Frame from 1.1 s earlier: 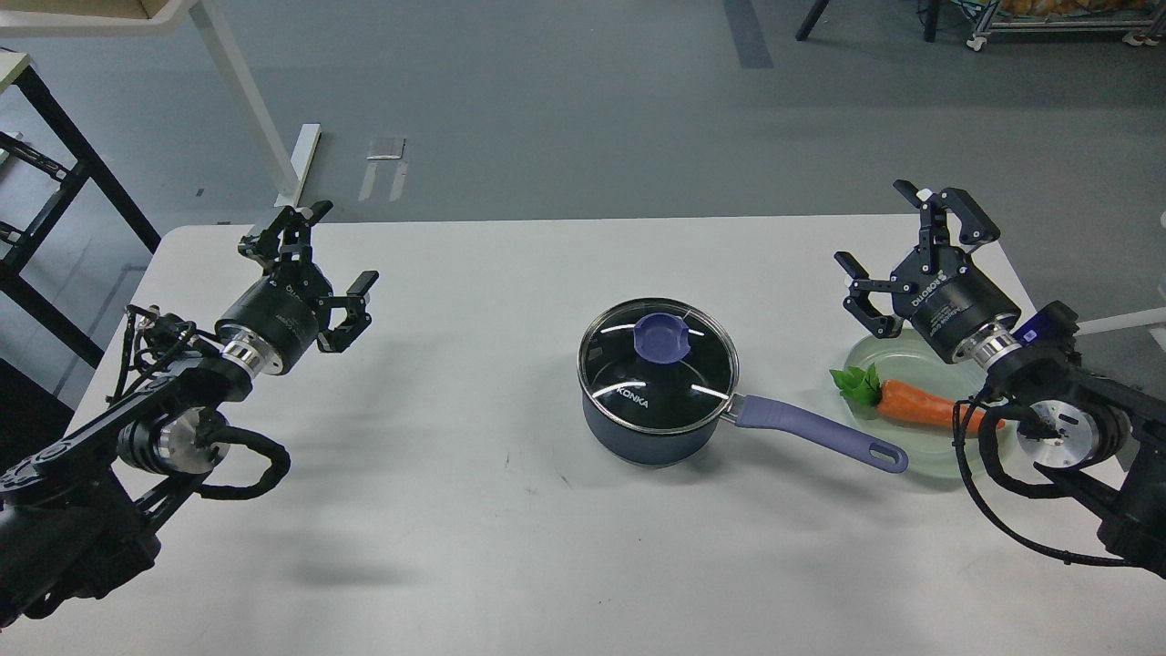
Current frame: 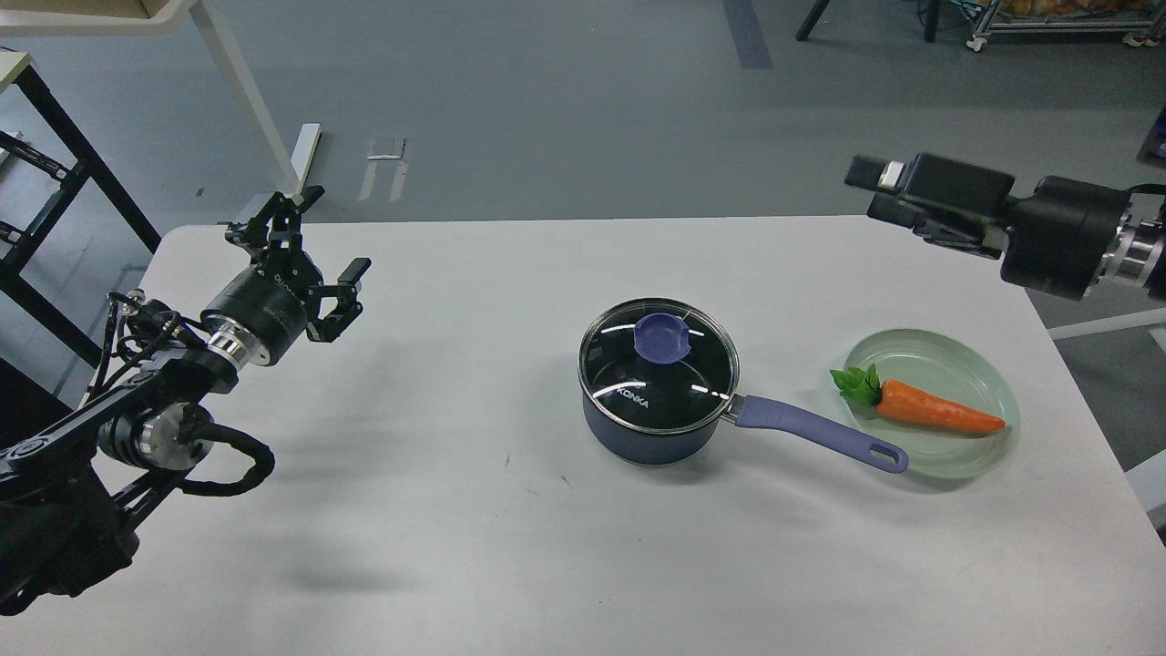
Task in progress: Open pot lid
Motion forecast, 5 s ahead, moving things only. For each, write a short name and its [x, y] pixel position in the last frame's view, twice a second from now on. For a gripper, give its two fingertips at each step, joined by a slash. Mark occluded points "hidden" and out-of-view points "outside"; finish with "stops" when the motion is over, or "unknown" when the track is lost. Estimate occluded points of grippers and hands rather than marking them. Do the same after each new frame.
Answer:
robot's left gripper: [319, 190]/[363, 256] [324, 184]/[368, 251] [335, 185]/[378, 252] [338, 184]/[381, 251] [339, 184]/[382, 251] [368, 167]/[397, 236] [626, 256]/[582, 220] [678, 359]/[650, 285] [707, 367]/[679, 292] [699, 374]/[671, 302] [693, 370]/[664, 301]
robot's right gripper: [845, 184]/[869, 210] [827, 407]/[864, 350] [812, 453]/[841, 391] [797, 461]/[820, 410] [801, 458]/[816, 426] [806, 451]/[816, 429] stops

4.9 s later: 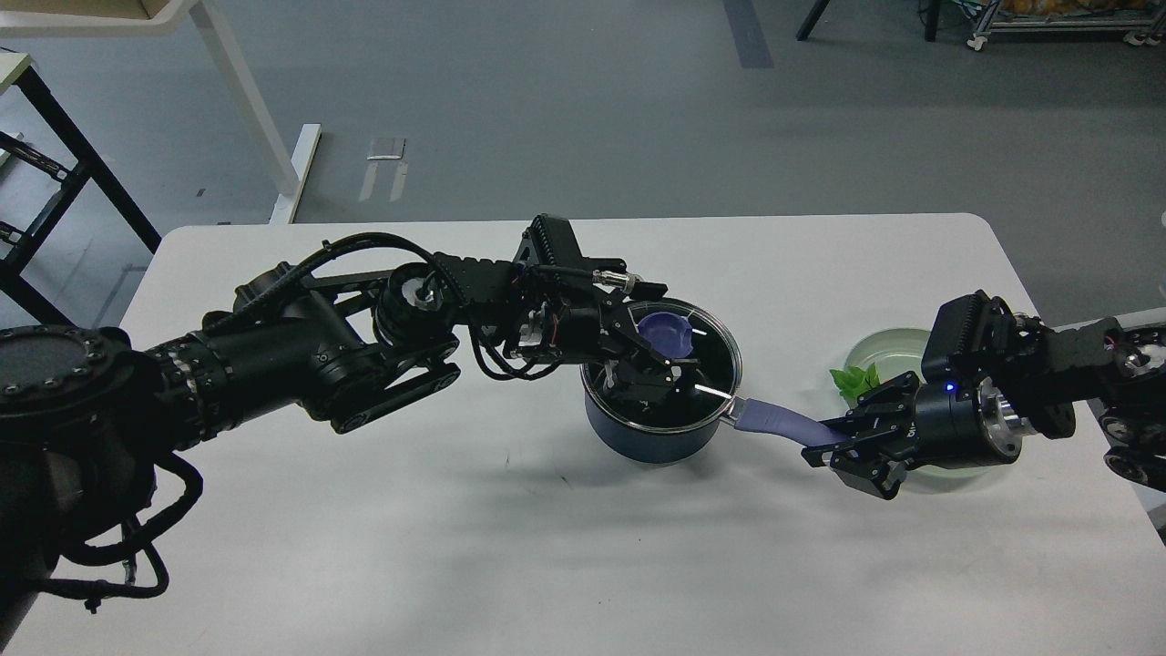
glass pot lid with blue knob: [663, 364] [663, 364] [667, 370] [667, 346] [532, 364] [363, 403] [324, 426] [324, 443] [324, 454] stops
robot's left gripper: [693, 371]/[665, 301] [691, 377]/[662, 310] [702, 367]/[683, 325] [706, 346]/[689, 307] [574, 286]/[555, 250] [362, 366]/[338, 335] [339, 417]/[312, 384] [344, 442]/[309, 397] [355, 368]/[307, 336] [252, 154]/[261, 222] [239, 143]/[281, 215]
robot's right gripper: [809, 459]/[819, 436] [808, 459]/[819, 436] [809, 461]/[820, 438] [810, 463]/[821, 440] [815, 460]/[826, 437] [815, 459]/[826, 436] [818, 458]/[829, 435] [818, 458]/[829, 435] [820, 457]/[832, 434] [821, 469]/[846, 419] [836, 368]/[879, 323]

